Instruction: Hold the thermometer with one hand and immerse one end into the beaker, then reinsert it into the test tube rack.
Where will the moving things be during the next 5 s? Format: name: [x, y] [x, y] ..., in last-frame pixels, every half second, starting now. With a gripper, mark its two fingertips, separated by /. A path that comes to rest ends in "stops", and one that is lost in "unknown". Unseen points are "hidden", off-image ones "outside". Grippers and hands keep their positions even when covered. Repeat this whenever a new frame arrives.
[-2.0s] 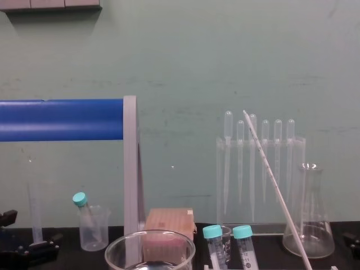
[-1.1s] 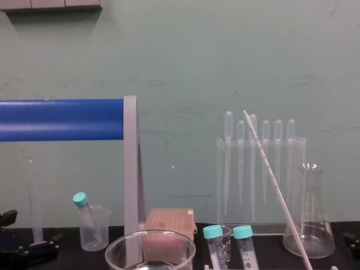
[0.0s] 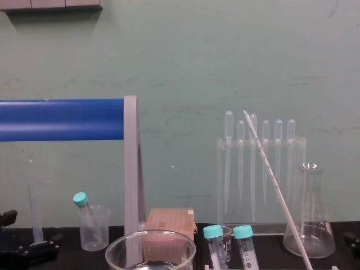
glass thermometer with red bulb: [285, 209] [285, 209] [285, 209] [285, 209] [285, 209] [285, 209] [285, 209] [285, 209] [285, 209] [288, 201] [292, 186]
right gripper: [346, 237]/[359, 215] [353, 156]/[359, 146] [301, 140]/[327, 133] [249, 124]/[294, 119] [237, 152]/[280, 147] [236, 159]/[277, 154] [235, 161]/[277, 157] [238, 162]/[273, 158] [247, 161]/[266, 158] [256, 148]/[267, 146] [262, 126]/[274, 126]

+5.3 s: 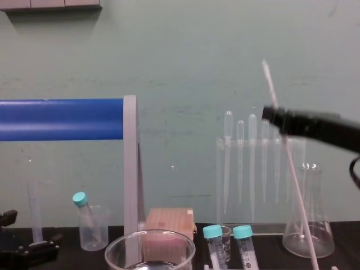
glass thermometer with red bulb: [295, 178] [275, 72] [216, 53] [168, 80] [155, 127] [148, 147] [141, 168] [139, 173] stops
right gripper: [267, 114]/[278, 114] [266, 19]/[276, 19] [215, 0]/[226, 0] [164, 16]/[176, 17] [141, 52]/[154, 54] [132, 80]/[144, 82] [122, 108]/[135, 109] [120, 115]/[133, 116] [119, 118]/[132, 119] stops

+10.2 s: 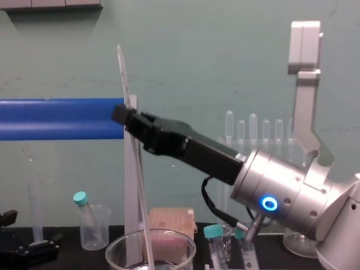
glass thermometer with red bulb: [139, 171] [171, 91] [252, 40] [318, 78] [330, 131] [323, 152] [317, 171] [318, 183] [318, 193] stops
right gripper: [119, 114]/[132, 115] [157, 40]/[170, 42] [248, 0]/[260, 0] [314, 17]/[327, 18] [321, 59]/[335, 62] [312, 88]/[326, 90] [303, 112]/[316, 113] [303, 126]/[315, 128] [302, 138]/[315, 140] [300, 137]/[315, 139] [292, 136]/[310, 134]

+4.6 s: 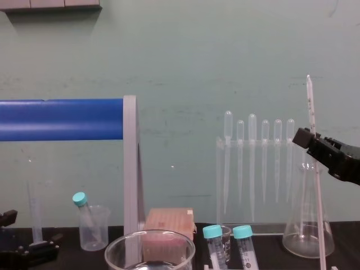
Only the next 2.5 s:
glass thermometer with red bulb: [318, 192] [313, 195] [296, 208] stops
right gripper: [300, 137]/[315, 139] [291, 136]/[311, 135] [287, 136]/[316, 136] [291, 136]/[322, 134] [358, 151]/[359, 148] outside

